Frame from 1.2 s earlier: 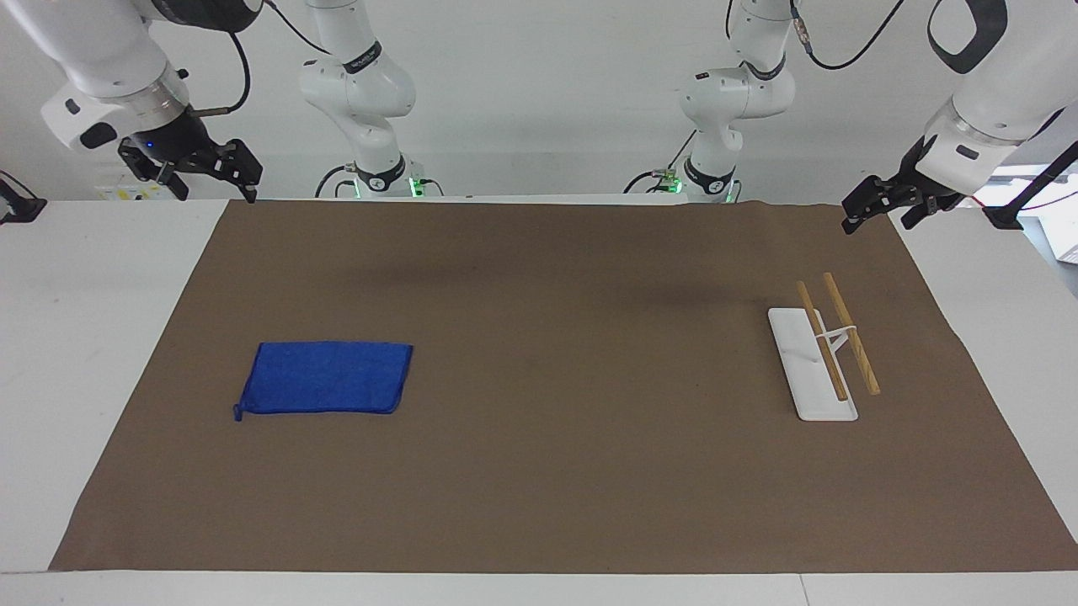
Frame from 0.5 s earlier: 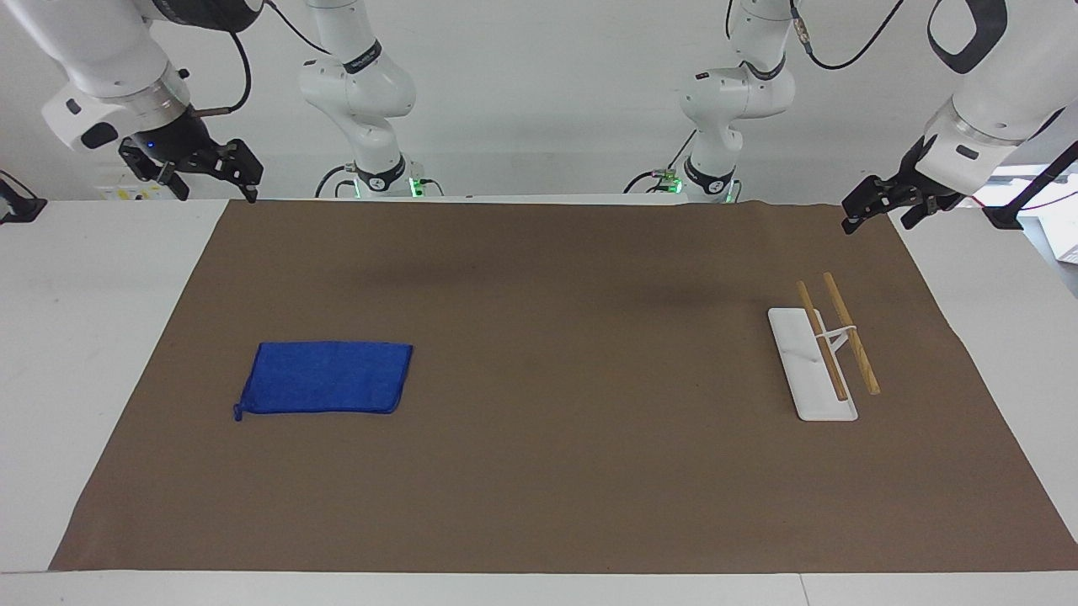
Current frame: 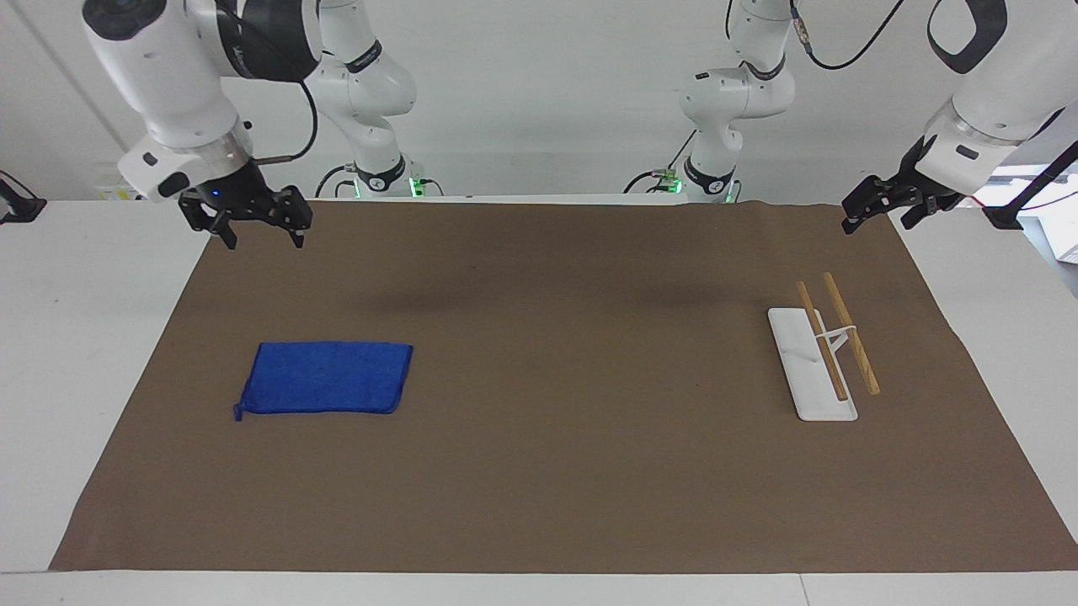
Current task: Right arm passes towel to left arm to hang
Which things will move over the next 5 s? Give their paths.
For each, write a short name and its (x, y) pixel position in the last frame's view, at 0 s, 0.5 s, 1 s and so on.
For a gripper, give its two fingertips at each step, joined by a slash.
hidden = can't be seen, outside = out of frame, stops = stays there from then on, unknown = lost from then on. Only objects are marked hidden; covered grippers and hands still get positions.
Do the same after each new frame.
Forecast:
blue towel: (327, 377) (327, 377) (327, 377) (327, 377) (326, 377) (329, 375) (356, 360) (452, 328) (542, 311) (565, 304) (569, 303)
left gripper: (232, 247)/(300, 246) (271, 327)/(333, 324) (290, 364)/(346, 361) (299, 368)/(349, 365) (314, 371)/(346, 368) (324, 363)/(333, 362) (350, 343)/(356, 339) (443, 311)/(448, 304) (533, 295)/(538, 288) (561, 290)/(567, 284) (566, 290)/(571, 283)
right gripper: (847, 232)/(906, 227) (847, 232)/(906, 227) (847, 232)/(906, 227) (847, 232)/(906, 227) (847, 232)/(906, 227) (846, 233)/(904, 227) (826, 258)/(866, 247) (744, 299)/(761, 283) (649, 321)/(659, 304) (600, 321)/(608, 304) (599, 313)/(605, 307)

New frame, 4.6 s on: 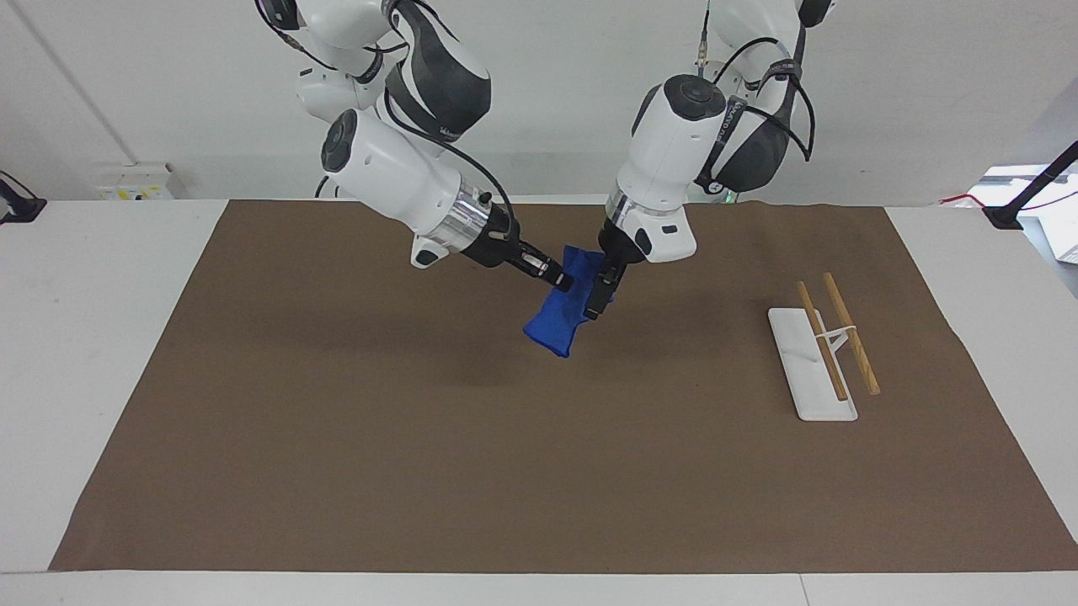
blue towel: (566, 303) (571, 304) (637, 340) (710, 366) (798, 357) (847, 359) (856, 349) (849, 352) (842, 355) (834, 359) (834, 359)
left gripper: (564, 290)/(569, 283) (565, 290)/(570, 283) (513, 305)/(520, 296) (425, 304)/(445, 297) (235, 242)/(302, 246) (191, 190)/(267, 194) (193, 191)/(266, 194) (205, 184)/(276, 188) (205, 187)/(276, 191) stops
right gripper: (591, 320)/(600, 303) (602, 312)/(608, 308) (658, 324)/(664, 320) (730, 336)/(737, 332) (855, 344)/(861, 340) (925, 335)/(932, 331) (937, 325)/(944, 322) (921, 331)/(928, 327) (922, 339)/(929, 328) (928, 326)/(936, 308) (901, 283)/(911, 268)

